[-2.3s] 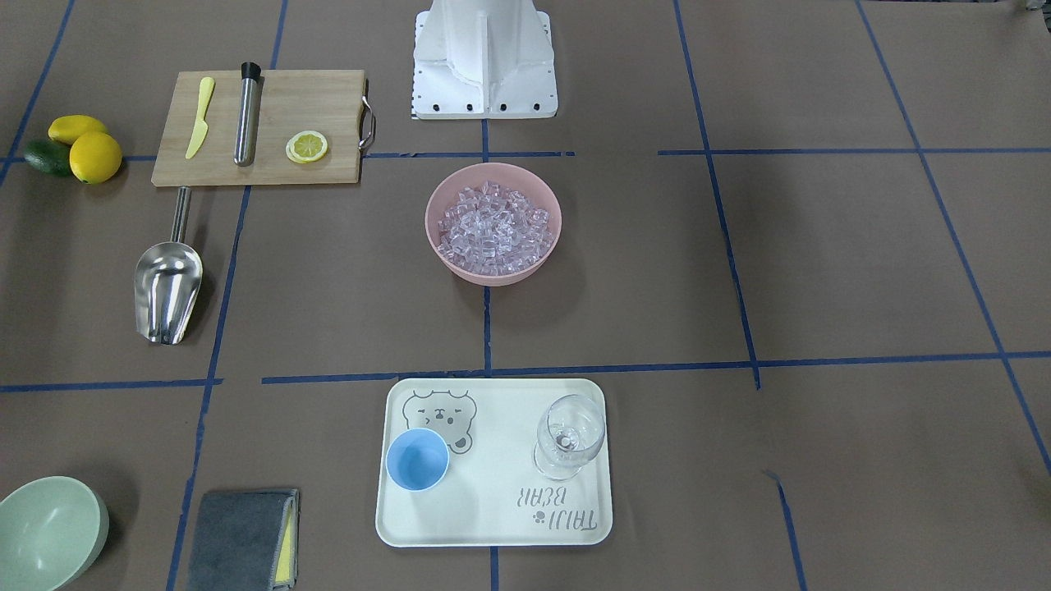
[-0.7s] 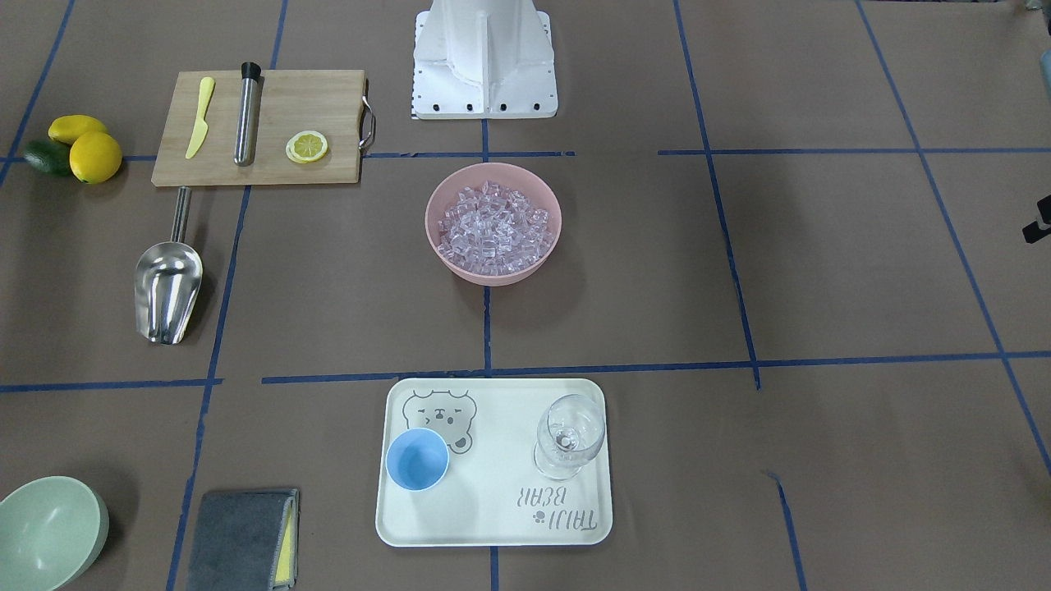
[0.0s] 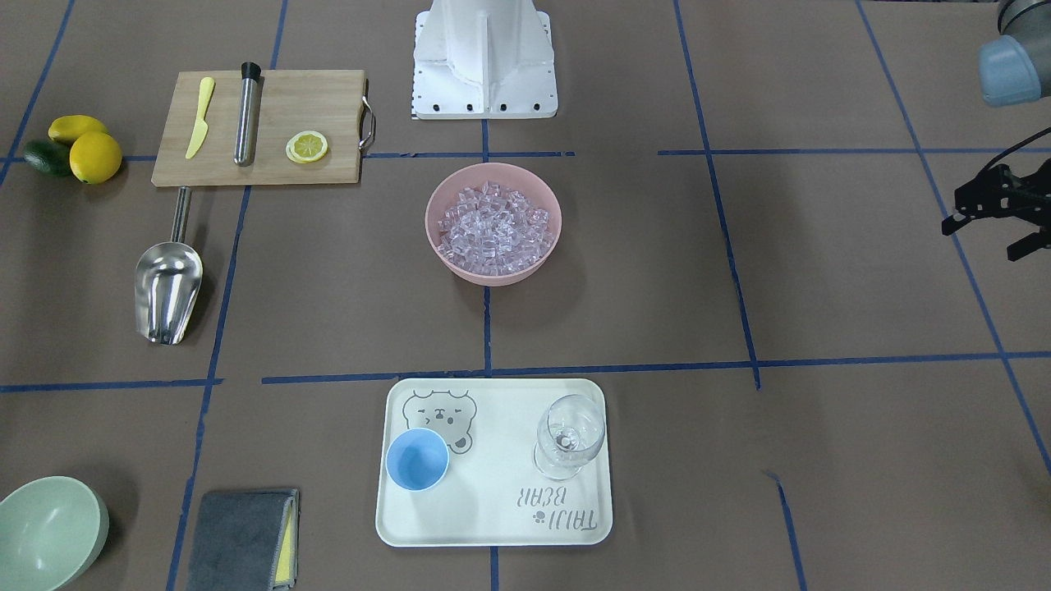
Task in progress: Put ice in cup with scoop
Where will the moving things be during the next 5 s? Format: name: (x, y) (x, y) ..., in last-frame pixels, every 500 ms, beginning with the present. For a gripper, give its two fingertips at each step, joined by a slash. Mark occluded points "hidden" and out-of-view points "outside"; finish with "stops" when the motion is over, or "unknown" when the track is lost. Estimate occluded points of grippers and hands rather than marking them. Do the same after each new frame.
metal scoop: (169, 279) (169, 279) (169, 279) (169, 279) (169, 279) (169, 279) (169, 279) (172, 277) (179, 270) (189, 263) (255, 236)
robot's left gripper: (1005, 253)/(945, 230) (852, 273)/(802, 231) (728, 266)/(693, 215) (648, 261)/(626, 210) (621, 258)/(602, 206) (612, 256)/(594, 204) (610, 254)/(592, 203) (609, 253)/(591, 201) (609, 252)/(591, 201) (598, 246)/(581, 195) (574, 244)/(564, 195)
robot's right gripper: outside outside (76, 224)/(17, 241) (160, 198)/(104, 208) (217, 191)/(161, 193) (212, 202)/(154, 201) (219, 207)/(163, 206) (214, 214)/(182, 213) (204, 213)/(191, 213) (205, 199)/(191, 201) (224, 169)/(210, 174)

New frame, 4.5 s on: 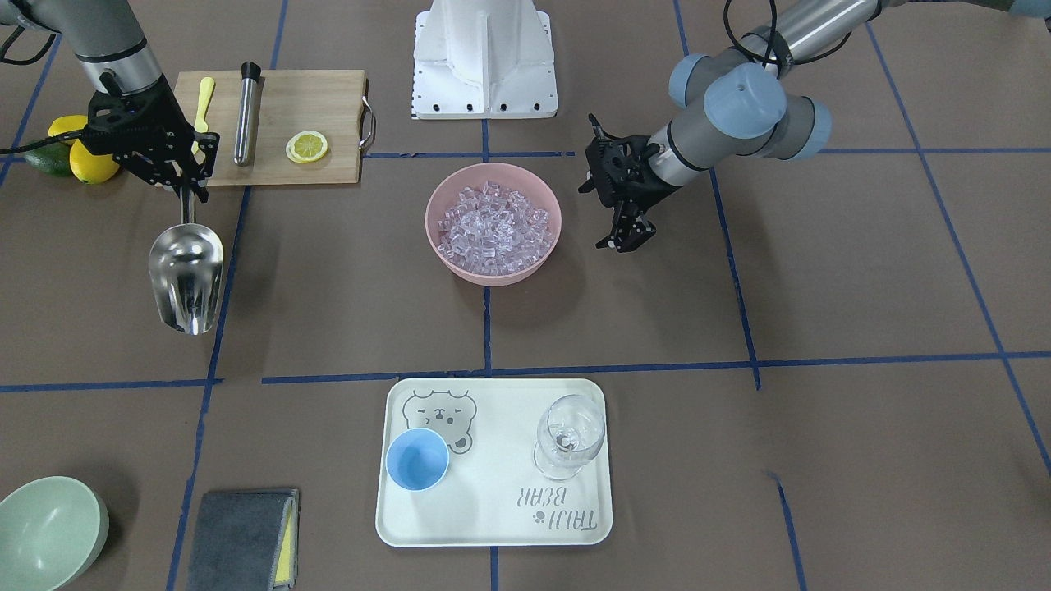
metal scoop: (186, 264) (251, 237) (316, 210) (360, 193) (393, 180) (414, 175) (416, 177) (421, 177) (423, 177) (431, 182) (439, 187)
robot's left gripper: (600, 247)/(583, 196) (574, 244)/(563, 195) (571, 247)/(567, 199) (575, 252)/(570, 204) (573, 252)/(569, 205) (572, 256)/(569, 209) (574, 259)/(569, 212) (570, 260)/(561, 212) stops
robot's right gripper: (204, 201)/(190, 202) (222, 171)/(208, 175) (275, 150)/(262, 156) (344, 117)/(331, 125) (344, 110)/(333, 119) (339, 116)/(330, 126) (342, 125)/(335, 135) (348, 123)/(343, 134) (355, 127)/(350, 138) (360, 128)/(356, 139) (364, 137)/(361, 148)

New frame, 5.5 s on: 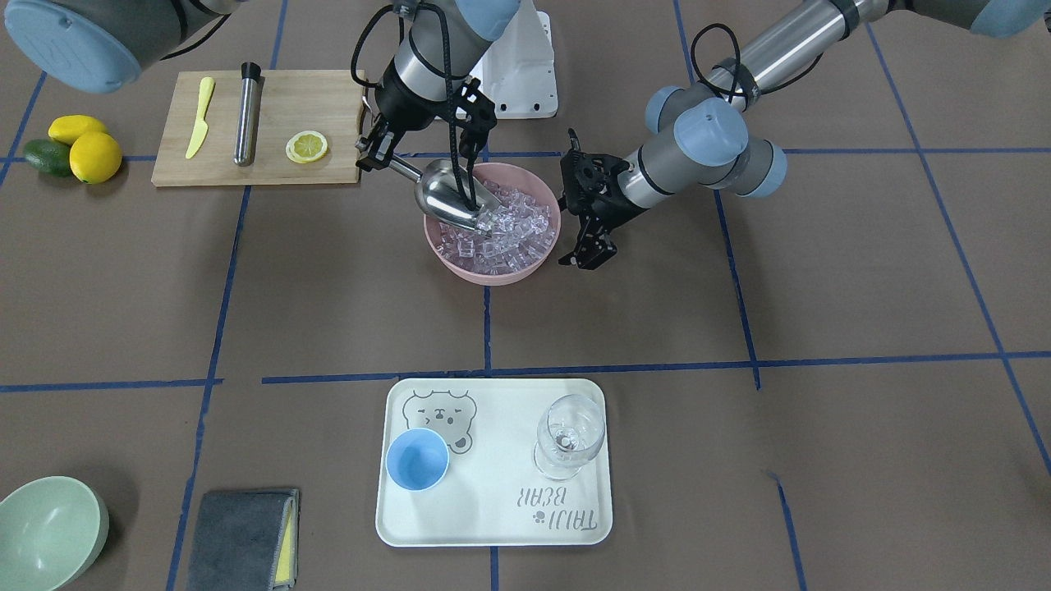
metal scoop: (447, 192) (452, 201) (457, 205) (458, 209) (459, 211) (460, 210) (461, 209) (460, 205) (458, 202) (433, 216) (406, 243)
small portion of ice cubes: (489, 227) (495, 227) (501, 228) (506, 231) (508, 233) (506, 232) (504, 231) (501, 230) (498, 228) (468, 247) (437, 279)
robot's right gripper: (367, 155)/(363, 166) (363, 166)/(359, 177) (370, 170)/(365, 181) (375, 176)/(370, 187) (378, 179)/(373, 190) (380, 183)/(374, 194) (382, 180)/(376, 191) (387, 181)/(381, 192) (385, 177)/(378, 188) (368, 170)/(359, 180) (334, 196)/(321, 204)

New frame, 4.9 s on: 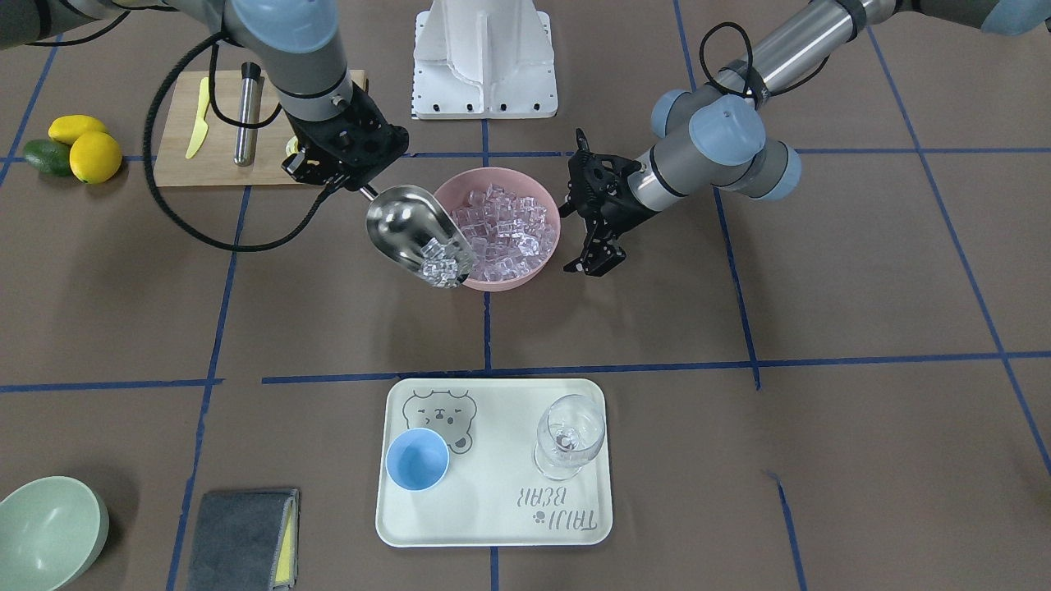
metal scoop: (411, 228) (388, 305) (365, 381) (371, 395) (371, 392) (371, 390) (371, 388) (347, 382) (308, 370) (259, 348) (193, 314)
small portion of ice cubes: (442, 264) (417, 341) (391, 417) (399, 435) (402, 436) (408, 443) (420, 460) stops
robot's left gripper: (567, 270)/(558, 220) (568, 271)/(558, 221) (569, 271)/(559, 221) (571, 272)/(561, 222) (571, 272)/(561, 222) (571, 272)/(561, 222) (571, 272)/(561, 222) (571, 271)/(561, 222) (572, 273)/(562, 223) (578, 278)/(566, 228) (607, 285)/(591, 234)
robot's right gripper: (338, 185)/(326, 193) (326, 254)/(311, 263) (315, 285)/(301, 294) (309, 294)/(295, 304) (302, 289)/(287, 299) (294, 285)/(280, 295) (293, 285)/(279, 295) (297, 280)/(282, 290) (273, 258)/(256, 263) (227, 216)/(210, 217) (191, 208)/(175, 207)

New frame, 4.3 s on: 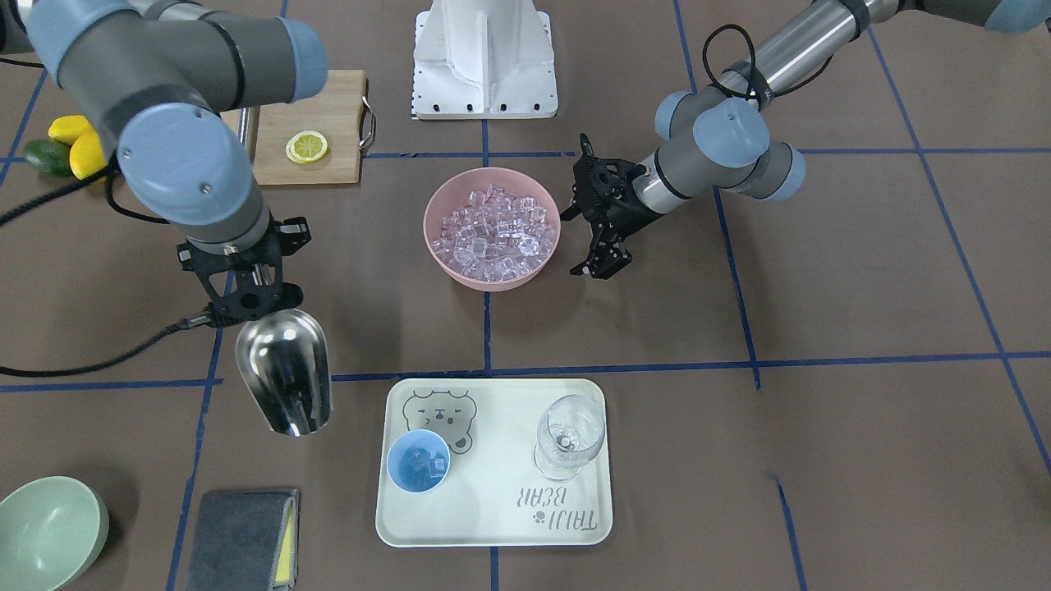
metal scoop: (281, 360) (216, 325) (151, 291) (158, 289) (166, 288) stops
robot's left gripper: (576, 276)/(564, 226) (589, 283)/(576, 232) (650, 298)/(627, 248) (770, 317)/(731, 272) (847, 317)/(795, 275) (902, 322)/(842, 283) (934, 324)/(869, 287) (1019, 311)/(945, 285) outside outside outside
robot's right gripper: (242, 228)/(225, 229) (203, 207)/(186, 206) (190, 212)/(175, 212) (201, 210)/(187, 209) (204, 213)/(190, 212) (205, 216)/(191, 215) (219, 216)/(174, 213) (208, 217)/(148, 215) (117, 243)/(51, 238) outside outside

